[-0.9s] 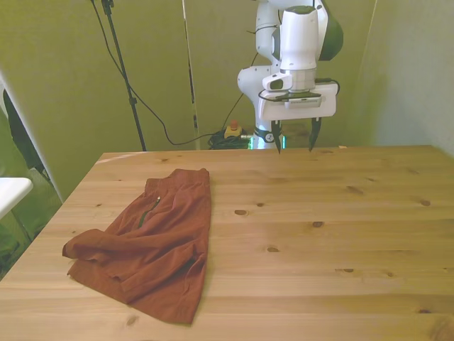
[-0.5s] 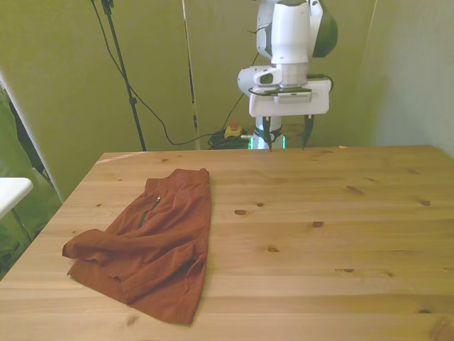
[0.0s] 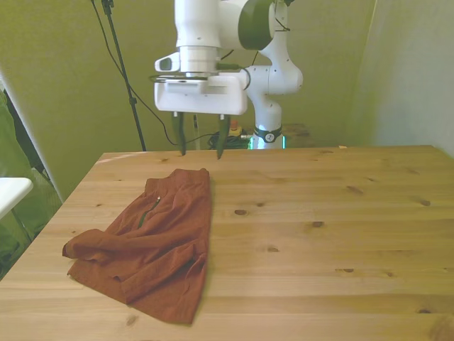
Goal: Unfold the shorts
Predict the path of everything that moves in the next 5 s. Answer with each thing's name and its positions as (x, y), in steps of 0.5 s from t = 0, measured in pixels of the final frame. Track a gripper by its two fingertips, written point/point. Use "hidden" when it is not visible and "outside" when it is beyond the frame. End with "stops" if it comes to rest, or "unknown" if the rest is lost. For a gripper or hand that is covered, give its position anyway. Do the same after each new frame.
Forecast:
rust-red shorts: (156, 249) (156, 249) (156, 249) (156, 249) (156, 249) (156, 248) (168, 247) (196, 248) (207, 249) (211, 251) (211, 251)
gripper: (191, 150)/(223, 154) (112, 174)/(136, 182) (90, 214)/(105, 226) (92, 238)/(105, 251) (97, 246)/(104, 254) (99, 247)/(101, 249) (147, 224)/(147, 224) (314, 226)/(314, 226) (326, 222)/(328, 222) (281, 171)/(297, 174) (195, 201)/(225, 200)

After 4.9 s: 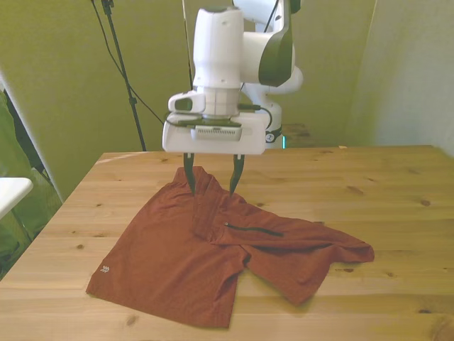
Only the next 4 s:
rust-red shorts: (211, 251) (211, 251) (211, 251) (211, 251) (212, 250) (216, 247) (230, 232) (236, 221) (236, 223)
gripper: (197, 191)/(228, 192) (179, 223)/(214, 218) (183, 234)/(215, 228) (192, 237)/(211, 233) (201, 233)/(207, 232) (256, 190)/(256, 190) (274, 151)/(274, 151) (273, 143)/(273, 143) (277, 132)/(285, 130)

